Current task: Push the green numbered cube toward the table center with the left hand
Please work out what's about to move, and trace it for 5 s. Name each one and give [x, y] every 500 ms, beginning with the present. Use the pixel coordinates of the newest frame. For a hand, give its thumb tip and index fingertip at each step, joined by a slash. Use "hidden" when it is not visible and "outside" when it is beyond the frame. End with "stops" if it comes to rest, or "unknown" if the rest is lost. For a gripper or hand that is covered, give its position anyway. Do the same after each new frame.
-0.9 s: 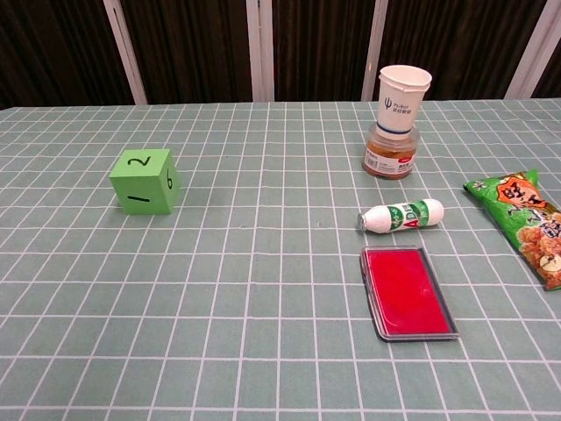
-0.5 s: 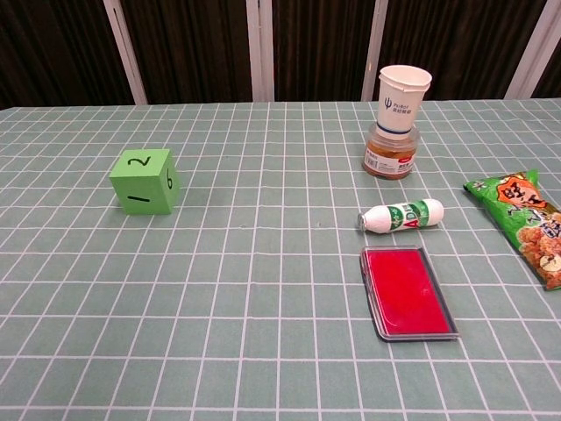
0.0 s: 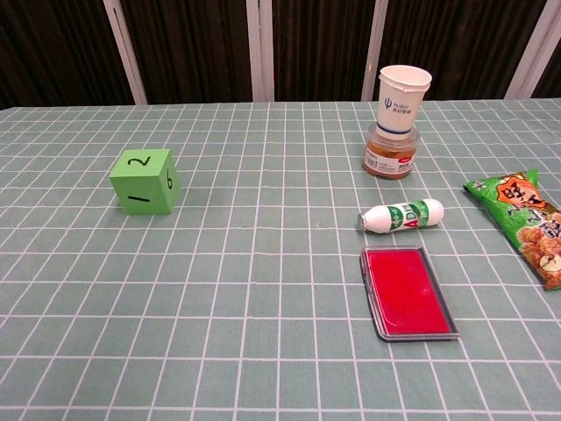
left robot hand: outside outside outside outside [26, 112]/[65, 122] [56, 115]/[92, 126] [89, 116]/[123, 127] [107, 128]/[138, 138] [114, 144]/[142, 150] [105, 149]/[133, 153] [101, 149]/[130, 155]

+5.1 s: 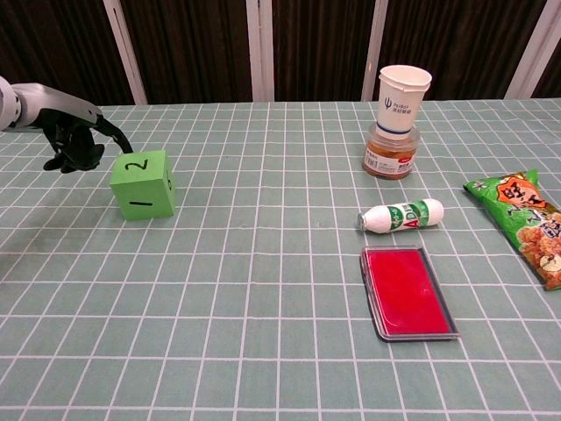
green numbered cube: [143, 184] [142, 190] [156, 203] [166, 213] [178, 221] [189, 227] [202, 226] [209, 223] stops
left robot hand: [101, 149]/[131, 155] [89, 158]/[121, 164] [92, 173]/[128, 180] [89, 194]/[129, 202] [99, 215]/[143, 226] [116, 237]/[165, 251] [150, 238]/[197, 250] [172, 230]/[214, 242] [171, 224]/[213, 238] [157, 199]/[200, 209] outside

